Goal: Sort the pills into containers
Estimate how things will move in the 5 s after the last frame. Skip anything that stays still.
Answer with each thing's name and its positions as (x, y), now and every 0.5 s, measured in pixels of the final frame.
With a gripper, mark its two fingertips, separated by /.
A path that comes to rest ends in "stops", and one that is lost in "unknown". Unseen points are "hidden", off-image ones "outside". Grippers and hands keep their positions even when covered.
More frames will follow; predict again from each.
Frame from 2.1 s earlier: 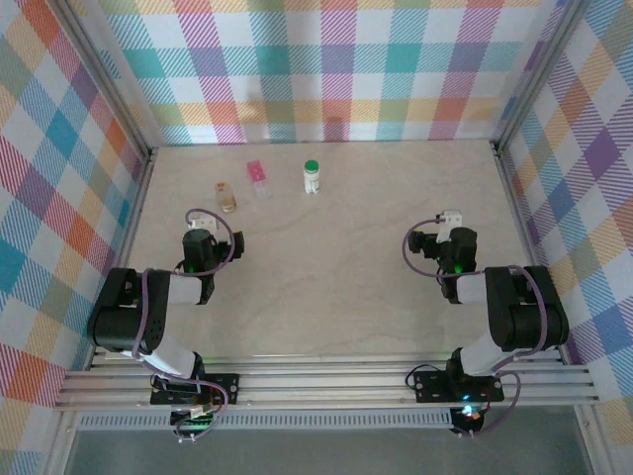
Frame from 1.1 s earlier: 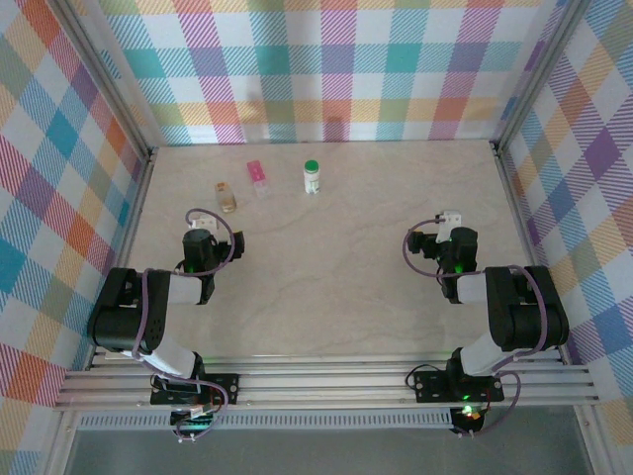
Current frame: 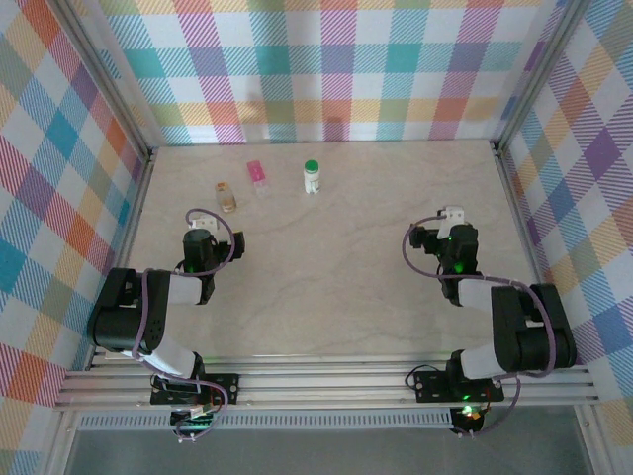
pink and clear pill organizer: (258, 179) (258, 179) (258, 179) (258, 179) (258, 179) hidden hidden hidden (311, 240) hidden (320, 248)
robot's left gripper: (203, 236)/(235, 233) (173, 227)/(201, 205) (235, 185)/(263, 172) (255, 172)/(282, 166) (239, 176)/(264, 173) (249, 185)/(272, 185) (257, 191)/(269, 191) (250, 196)/(263, 195) (282, 248)/(295, 248) (311, 259)/(324, 258) (303, 245)/(327, 242)
robot's right gripper: (417, 223)/(451, 222) (407, 200)/(442, 200) (395, 215)/(426, 216) (394, 217)/(424, 219) (393, 218)/(423, 220) (392, 219)/(421, 222) (392, 219)/(421, 222) (392, 219)/(421, 222) (388, 223)/(417, 226) stops

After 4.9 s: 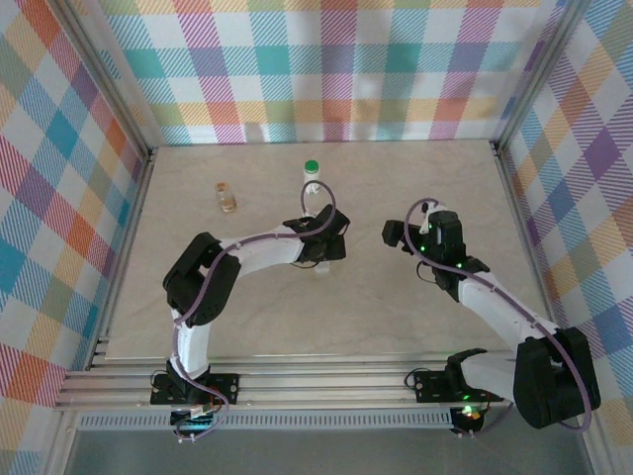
pink and clear pill organizer: (320, 248) (320, 248) (321, 249) (323, 248) (328, 243) (334, 238) (338, 234) stops
robot's left gripper: (312, 250)/(335, 248) (240, 233)/(266, 226) (203, 247)/(228, 234) (204, 248)/(229, 235) (205, 249)/(231, 236) (213, 248)/(239, 236) (230, 235)/(257, 227) (235, 228)/(263, 222) (285, 210)/(310, 219) (305, 223)/(319, 238) (308, 224)/(317, 242)
robot's right gripper: (388, 226)/(419, 232) (342, 231)/(368, 228) (312, 259)/(334, 251) (322, 266)/(343, 251) (356, 242)/(379, 228) (349, 220)/(371, 218) (354, 225)/(367, 228) (355, 230)/(364, 232) (357, 226)/(363, 227) stops

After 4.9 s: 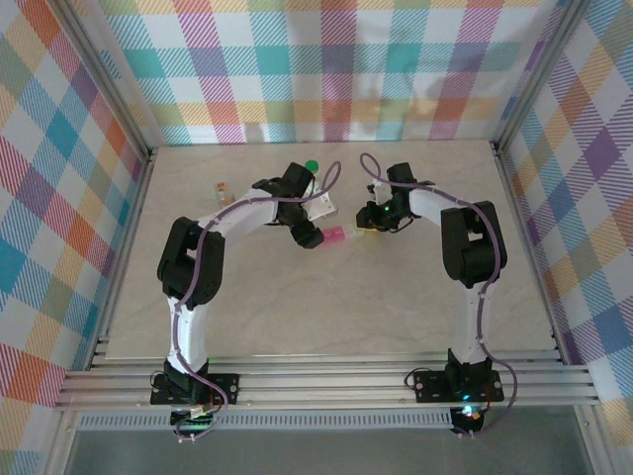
pink and clear pill organizer: (339, 234) (337, 234) (335, 233) (334, 232) (332, 231) (330, 225) stops
robot's left gripper: (307, 222)/(317, 240) (310, 230)/(318, 246) (314, 236)/(319, 249) (313, 238)/(318, 246) (308, 235)/(314, 239) (297, 222)/(307, 227) (297, 206)/(308, 211) (298, 204)/(310, 208) (298, 216)/(310, 220) (292, 218)/(305, 220) (273, 203)/(287, 203)

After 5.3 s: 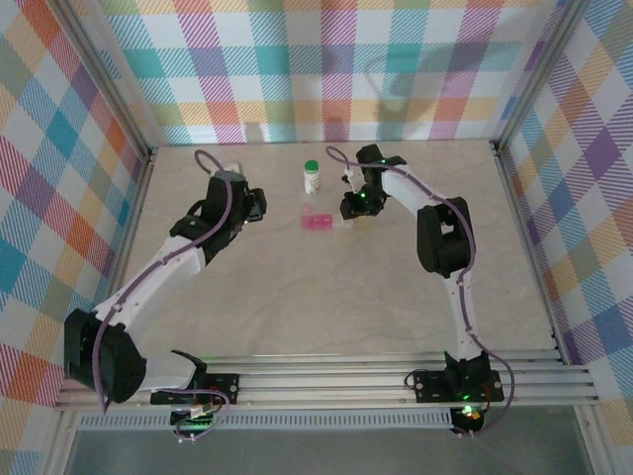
pink and clear pill organizer: (327, 221) (326, 229) (327, 239) (331, 250) stops
robot's left gripper: (240, 200)/(258, 196) (224, 210)/(242, 203) (221, 215)/(239, 208) (219, 220)/(237, 212) (194, 210)/(220, 196) (201, 189)/(231, 176) (214, 195)/(238, 189) (217, 203)/(233, 200) (284, 242)/(299, 246) (326, 259)/(342, 270) (308, 246)/(332, 260)
robot's right gripper: (346, 217)/(355, 216) (343, 218)/(351, 215) (344, 242)/(351, 238) (352, 248)/(359, 243) (345, 226)/(360, 218) (338, 254)/(362, 235) (338, 239)/(362, 217) (338, 239)/(363, 218) (356, 223)/(388, 212) (380, 224)/(417, 219) (373, 233)/(407, 227)

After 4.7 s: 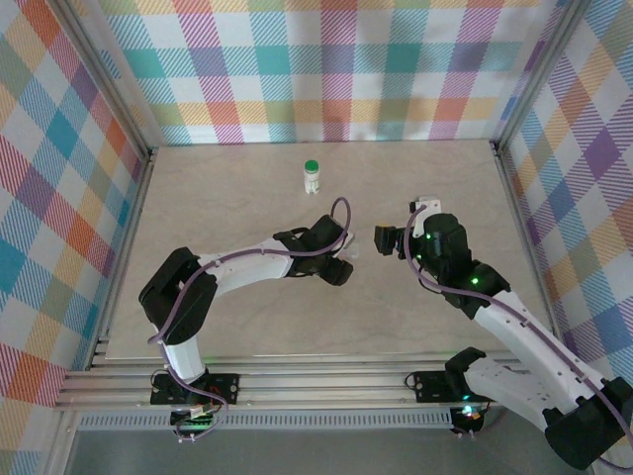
clear pill bottle: hidden (333, 268) (333, 268) (333, 267) (334, 265) (334, 263) (326, 253) (318, 243) (316, 238) (316, 238) (314, 234)
robot's left gripper: (325, 259)/(344, 272) (278, 240)/(306, 254) (244, 248)/(277, 257) (242, 248)/(276, 256) (242, 248)/(276, 256) (279, 250)/(307, 270) (303, 235)/(323, 260) (319, 227)/(334, 254) (324, 231)/(335, 253) (326, 236)/(334, 253) (319, 229)/(329, 244)
robot's right gripper: (381, 226)/(418, 222) (354, 236)/(384, 226) (326, 259)/(351, 247) (326, 260)/(347, 250) (328, 258)/(339, 253) (330, 251)/(339, 246) (328, 232)/(335, 227) (322, 227)/(328, 223) (321, 227)/(327, 224) (322, 227)/(328, 223) (321, 213)/(342, 206)

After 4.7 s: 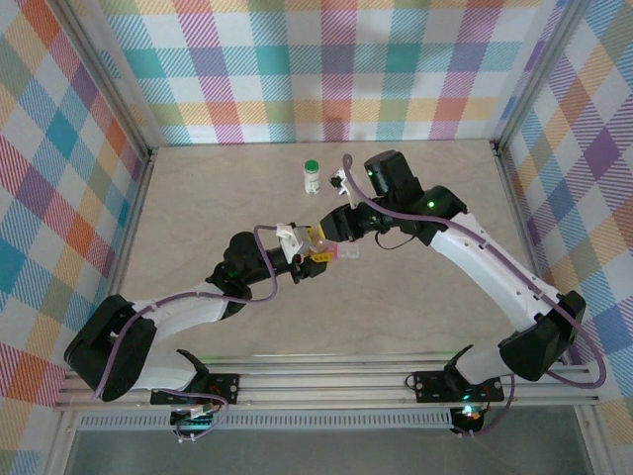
clear pill bottle: (315, 238) (313, 230) (311, 222) (309, 220) (307, 222) (305, 224) (303, 221) (297, 215) (294, 215) (294, 216) (295, 221)
robot's left gripper: (325, 237)/(333, 254) (314, 223)/(326, 236) (310, 216)/(324, 227) (311, 217)/(324, 228) (307, 218)/(320, 230) (313, 225)/(323, 241) (307, 222)/(318, 238) (294, 212)/(309, 224) (289, 211)/(305, 221) (290, 211)/(305, 221) (300, 215)/(312, 229)
robot's right gripper: (321, 227)/(329, 223) (321, 197)/(344, 193) (307, 190)/(329, 191) (309, 197)/(321, 198) (308, 200)/(316, 200) (307, 220)/(311, 212) (305, 229)/(320, 203) (293, 179)/(317, 176) (288, 191)/(307, 191) (289, 198)/(304, 198) (300, 211)/(304, 206)

